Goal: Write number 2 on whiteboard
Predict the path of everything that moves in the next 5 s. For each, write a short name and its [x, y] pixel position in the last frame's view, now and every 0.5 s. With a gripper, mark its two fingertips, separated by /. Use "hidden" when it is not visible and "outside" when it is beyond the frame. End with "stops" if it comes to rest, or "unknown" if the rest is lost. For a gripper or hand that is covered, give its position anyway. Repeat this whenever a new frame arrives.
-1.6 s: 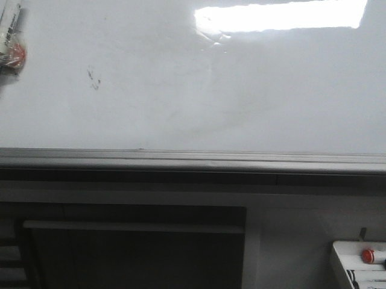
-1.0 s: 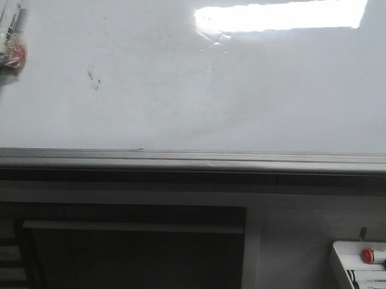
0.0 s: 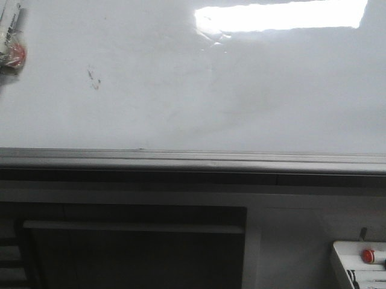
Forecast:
marker with taped red magnet: [8, 40] [8, 40] [8, 40] [8, 40] [8, 40] [8, 40] [8, 41] [25, 20] [53, 5] [71, 7] [89, 2]
left gripper: outside outside outside outside [16, 76]/[0, 67] [12, 76]/[0, 67] [4, 74]/[0, 67] [10, 51]/[4, 40] [24, 34]/[18, 21] [29, 38]/[24, 23] [51, 31]/[43, 17]

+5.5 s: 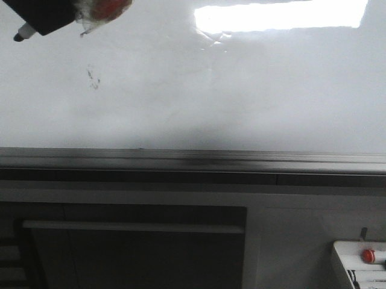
marker with taped red magnet: [98, 1] [98, 1] [99, 1] [100, 1] [217, 0] [318, 5] [304, 8] [228, 7] [215, 20] [232, 44] [229, 78]

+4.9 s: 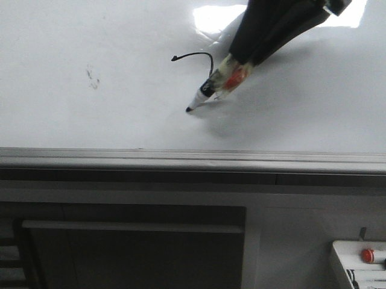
marker with taped red magnet: [228, 75] [237, 84] [246, 66] [235, 31] [226, 2] [227, 2] [228, 2] [229, 3] [210, 8] [51, 0] [9, 29]
left gripper: outside outside outside outside [149, 78]/[150, 51] [173, 66]/[170, 41] [197, 54]/[189, 31] [202, 53]/[194, 30] [184, 57]/[176, 35] [46, 18]/[40, 7] outside
right gripper: [235, 57]/[252, 64] [244, 64]/[261, 71] [258, 55]/[274, 62] outside outside outside outside outside outside outside outside

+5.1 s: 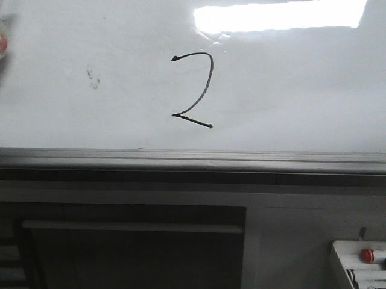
marker with taped red magnet: [1, 35] [1, 39] [2, 42] stops

